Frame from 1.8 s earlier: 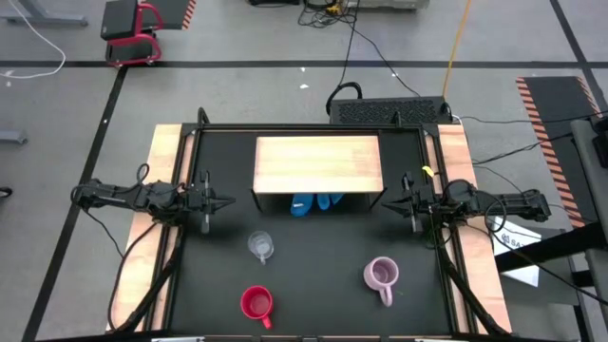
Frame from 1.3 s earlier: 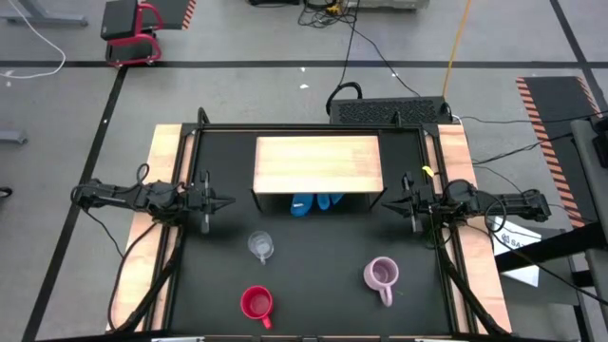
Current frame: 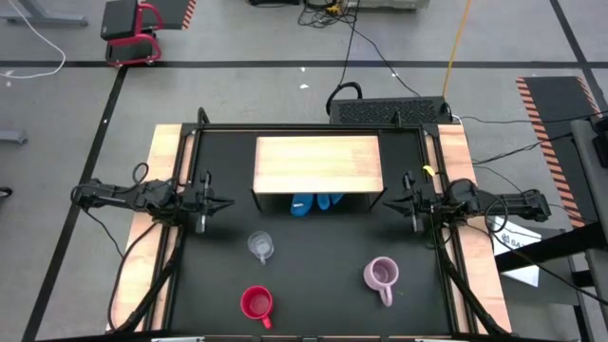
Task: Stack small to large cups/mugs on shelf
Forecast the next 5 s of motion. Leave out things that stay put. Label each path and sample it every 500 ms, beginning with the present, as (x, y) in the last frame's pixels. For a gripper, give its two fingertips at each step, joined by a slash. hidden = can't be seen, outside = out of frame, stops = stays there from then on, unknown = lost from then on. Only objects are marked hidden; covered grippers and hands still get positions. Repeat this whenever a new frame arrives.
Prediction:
left gripper: (235, 203)/(235, 200) (240, 211)/(240, 208) (247, 215)/(248, 212) (254, 219)/(255, 217) (261, 223)/(262, 221) (260, 229)/(261, 227) (260, 235)/(261, 233) (260, 241)/(261, 238) (259, 239)/(260, 235) stops

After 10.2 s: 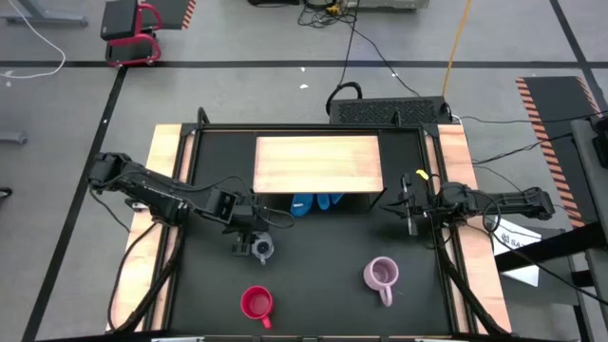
clear plastic cup: (260, 246) (260, 246) (260, 246) (260, 246) (260, 246) (260, 246) (261, 246) (261, 245) (261, 238) (259, 232) (258, 229)
left gripper: (256, 242)/(259, 232) (257, 240)/(259, 234) (257, 237)/(258, 235) (257, 237)/(258, 235) (258, 238)/(259, 235) (258, 238)/(259, 236) (258, 238)/(259, 235) (258, 236)/(259, 233) (258, 229)/(259, 226) (257, 221)/(258, 218) (254, 216)/(255, 213)

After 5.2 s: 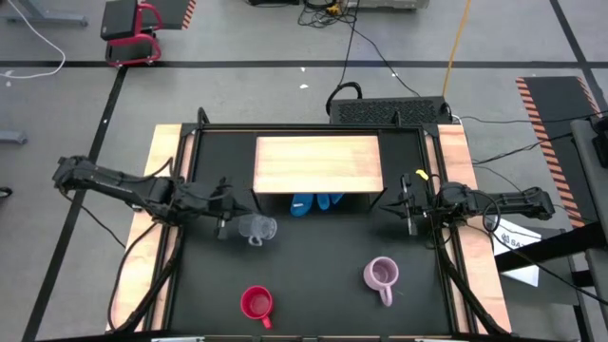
clear plastic cup: (257, 228) (257, 229) (257, 228) (259, 219) (259, 198) (264, 183) (268, 177) stops
left gripper: (253, 214)/(254, 211) (253, 215)/(254, 212) (253, 215)/(254, 212) (251, 207)/(251, 204) (249, 188)/(249, 185) (256, 170)/(256, 167) (262, 163)/(262, 160) (265, 158)/(266, 156) (266, 157)/(267, 154) (263, 159)/(264, 156) (265, 162)/(266, 159)

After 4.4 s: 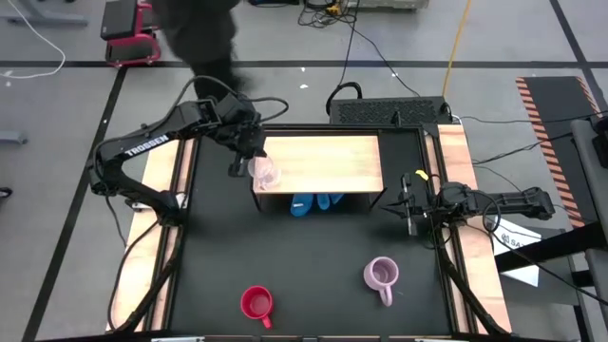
clear plastic cup: (264, 171) (265, 173) (266, 175) (268, 176) (270, 176) (271, 177) (270, 176) (269, 176) (270, 178) (274, 182) (275, 182)
left gripper: (263, 159)/(264, 156) (265, 161)/(266, 159) (266, 164)/(267, 161) (268, 166)/(269, 163) (270, 166)/(271, 163) (271, 166)/(272, 163) (270, 166)/(271, 163) (269, 165)/(270, 163) (270, 168)/(271, 165) (271, 172)/(272, 169) (272, 174)/(273, 171)

